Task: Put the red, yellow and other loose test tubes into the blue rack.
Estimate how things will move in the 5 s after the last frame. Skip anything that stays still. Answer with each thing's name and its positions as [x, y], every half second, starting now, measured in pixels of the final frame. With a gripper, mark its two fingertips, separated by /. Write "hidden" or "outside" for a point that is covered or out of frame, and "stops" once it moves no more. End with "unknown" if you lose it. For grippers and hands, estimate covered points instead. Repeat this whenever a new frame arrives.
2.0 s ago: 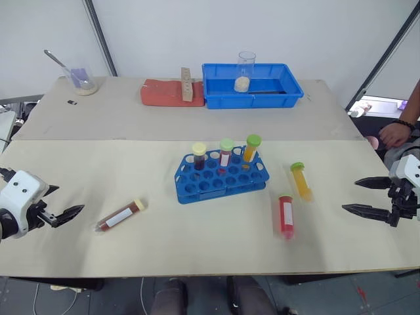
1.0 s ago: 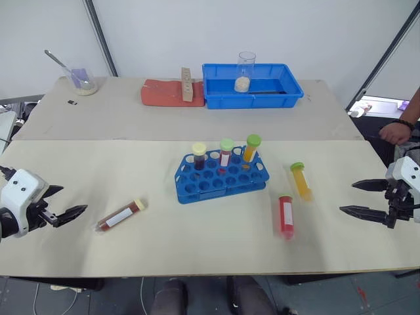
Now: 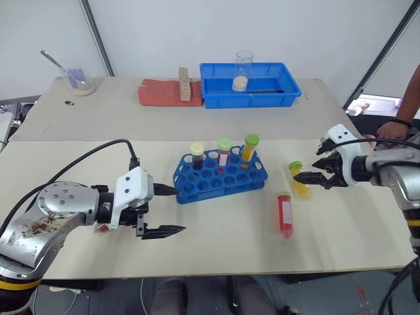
yellow test tube with green cap: [301, 182] [301, 182] [304, 179] [310, 171] [259, 159] [253, 158] [251, 157] [254, 159] [255, 165] [257, 169] [257, 169]
left gripper: [186, 228]/[180, 192] [196, 235]/[191, 198] [198, 237]/[193, 200] [191, 223]/[185, 190] [194, 215]/[184, 182] [198, 217]/[189, 183] [199, 213]/[190, 181] [206, 201]/[195, 171] [206, 204]/[196, 174] [205, 211]/[195, 180] [207, 224]/[199, 189]
right gripper: [293, 178]/[312, 165] [289, 177]/[304, 169] [291, 175]/[299, 166] [294, 167]/[306, 158] [248, 154]/[264, 145] [243, 152]/[258, 146] [241, 149]/[256, 145] [247, 147]/[262, 145] [253, 166]/[275, 157] [261, 183]/[289, 168] [276, 201]/[302, 194]

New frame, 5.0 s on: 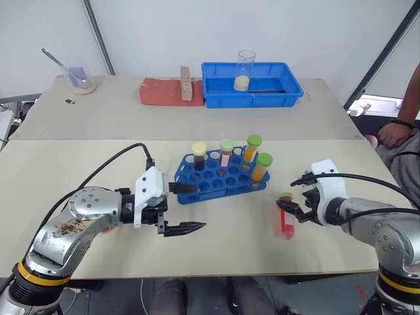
red test tube with green cap: [286, 216] [286, 216] [285, 212] [242, 183] [226, 156] [228, 165] [232, 175] stops
left gripper: [207, 224]/[199, 189] [210, 228]/[203, 192] [207, 226]/[200, 191] [191, 214]/[183, 182] [187, 212]/[180, 179] [190, 210]/[183, 178] [192, 206]/[183, 176] [178, 203]/[169, 173] [132, 215]/[121, 189] [131, 223]/[122, 201] [129, 218]/[124, 204]
right gripper: [276, 201]/[302, 194] [268, 205]/[291, 199] [266, 202]/[280, 194] [228, 171]/[243, 165] [216, 143]/[234, 139] [216, 151]/[234, 146] [215, 158]/[232, 150] [220, 182]/[243, 163] [230, 228]/[234, 189] [225, 234]/[227, 193] [226, 235]/[227, 194]

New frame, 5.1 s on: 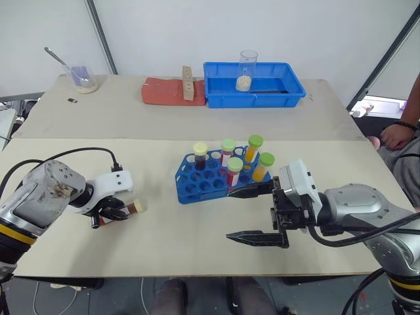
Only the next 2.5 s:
brown test tube with cream cap: [120, 214] [192, 162] [213, 166] [212, 167] [211, 168] [210, 169]
left gripper: [129, 217]/[125, 204] [201, 167]/[196, 156] [221, 168]/[213, 158] [221, 168]/[212, 160] [221, 169]/[209, 162] [220, 170]/[207, 163]
right gripper: [226, 236]/[227, 194] [249, 231]/[253, 192] [249, 228]/[256, 191] [250, 222]/[260, 186] [252, 212]/[266, 179] [254, 206]/[268, 174]

